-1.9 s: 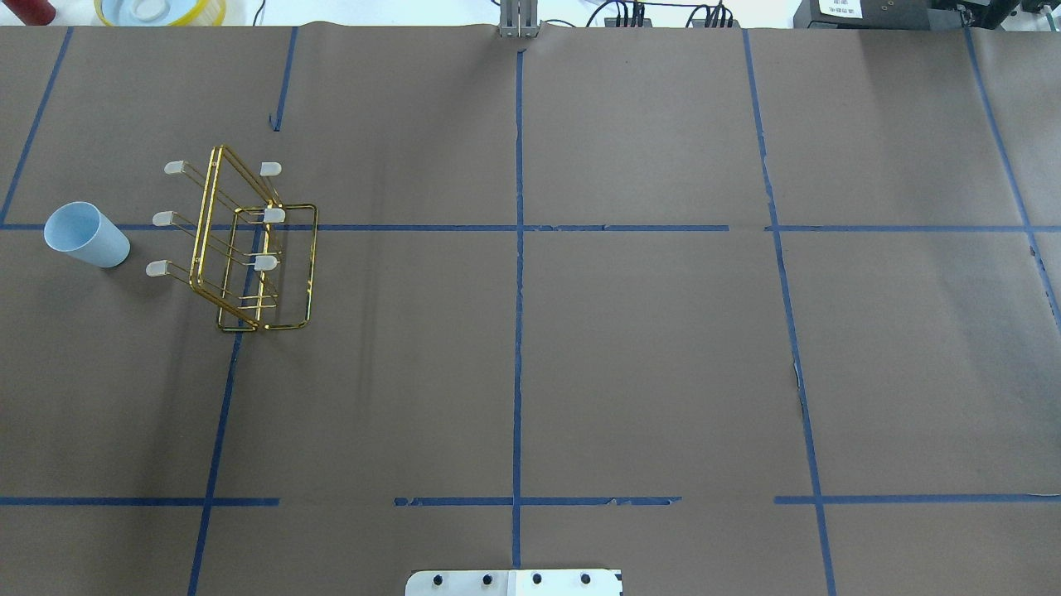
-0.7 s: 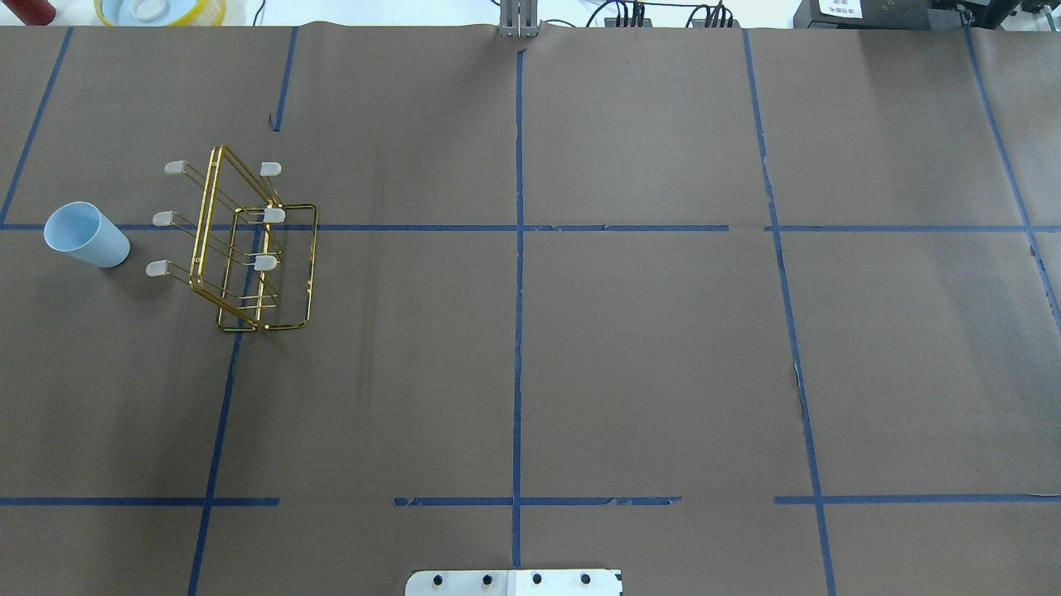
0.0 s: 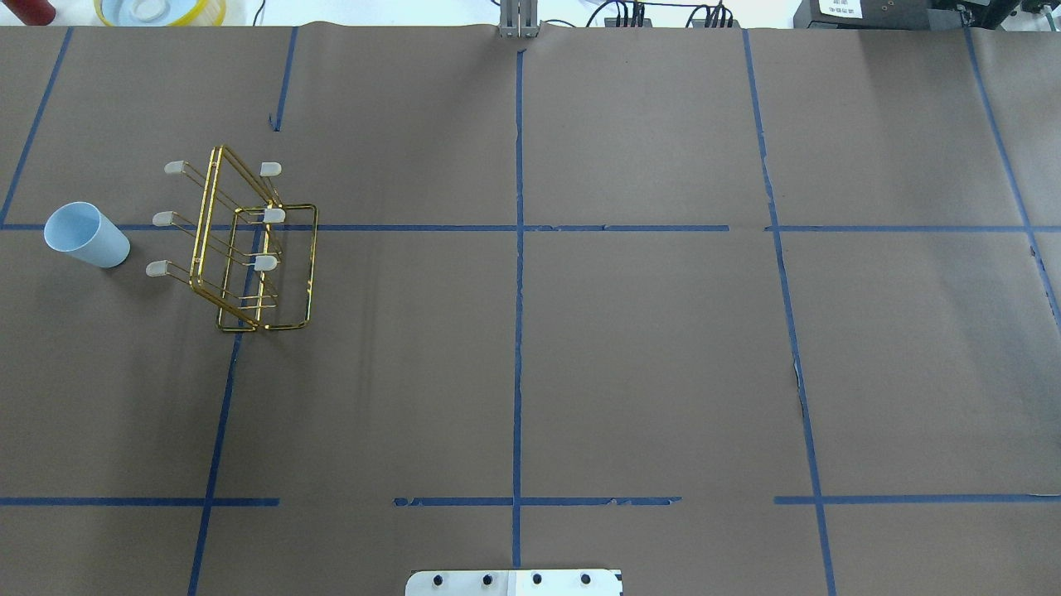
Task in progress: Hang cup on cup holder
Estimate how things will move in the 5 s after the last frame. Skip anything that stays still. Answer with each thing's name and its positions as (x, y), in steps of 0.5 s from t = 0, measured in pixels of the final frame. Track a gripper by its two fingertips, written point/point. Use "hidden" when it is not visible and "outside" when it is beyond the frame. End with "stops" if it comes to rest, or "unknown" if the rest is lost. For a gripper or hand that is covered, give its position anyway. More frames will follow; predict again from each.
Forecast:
robot's left gripper: outside outside/(38, 226) (2, 259)/(70, 242) (30, 271)/(94, 252) (27, 255)/(93, 237) (44, 252)/(108, 233) (60, 244)/(123, 226) (63, 244)/(125, 227) (70, 244)/(132, 228) (64, 245)/(127, 228) (63, 239)/(119, 224)

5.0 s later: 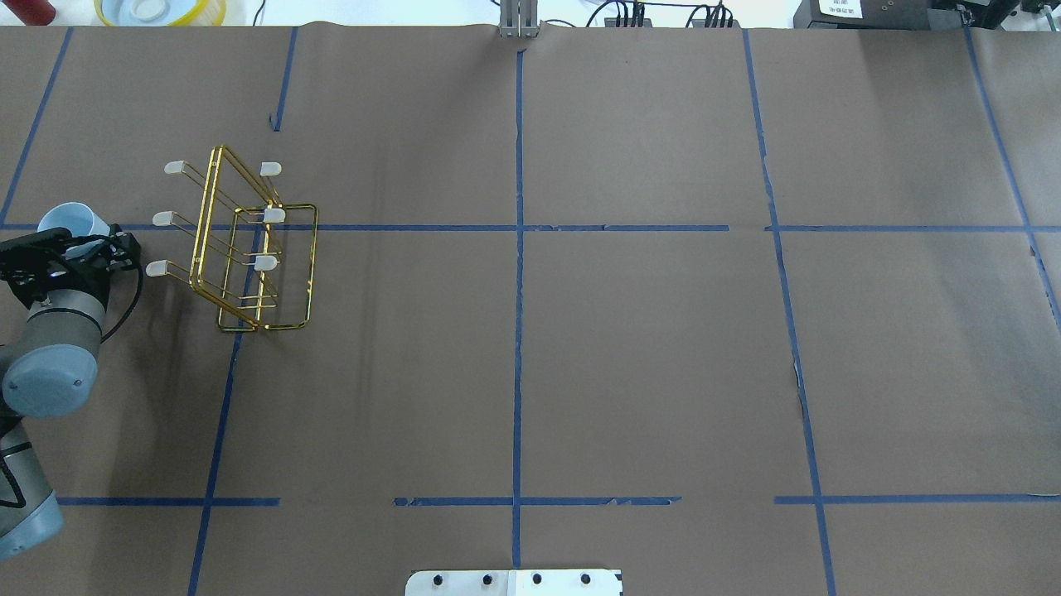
light blue cup: (80, 233) (56, 200) (0, 191) (1, 182) (7, 173) (15, 164) (22, 155) (49, 165) (84, 185) (111, 200) (122, 210)
robot's left gripper: (62, 240)/(120, 225) (57, 206)/(101, 190) outside/(31, 183) outside (10, 174)/outside (31, 151)/outside (52, 148)/outside (80, 167)/(18, 140) (124, 179)/(68, 163) (146, 193)/(96, 181) (160, 203)/(112, 192)

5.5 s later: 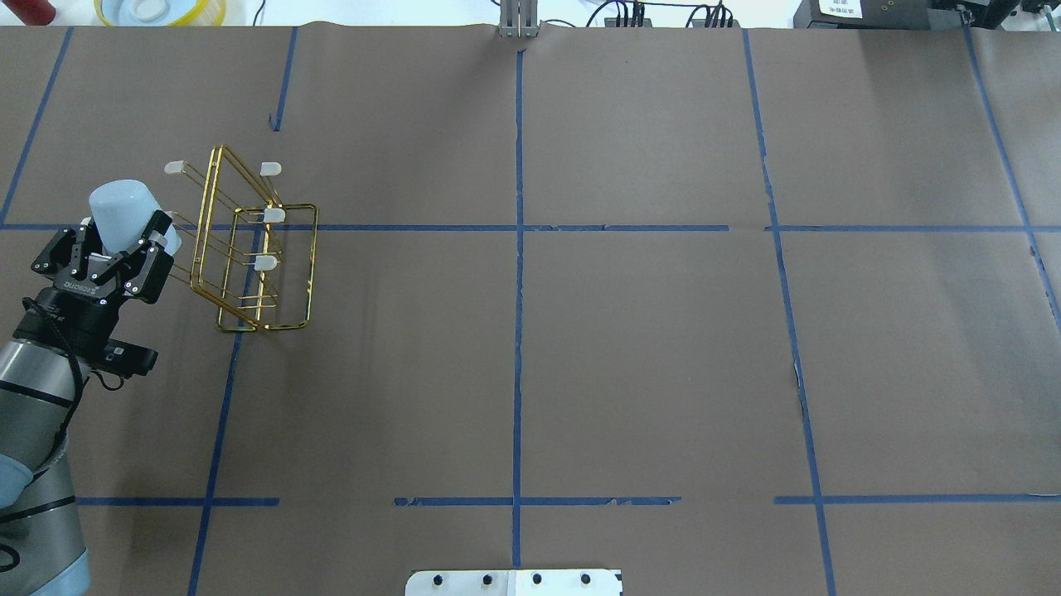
light blue cup: (133, 220) (158, 254) (182, 285) (179, 283) stops
robot's left gripper: (165, 210)/(118, 200) (169, 215)/(122, 204) (176, 224)/(111, 208) (165, 223)/(99, 207) (112, 228)/(43, 208) (79, 227)/(7, 199) (52, 203)/outside (50, 200)/outside (20, 194)/outside outside outside

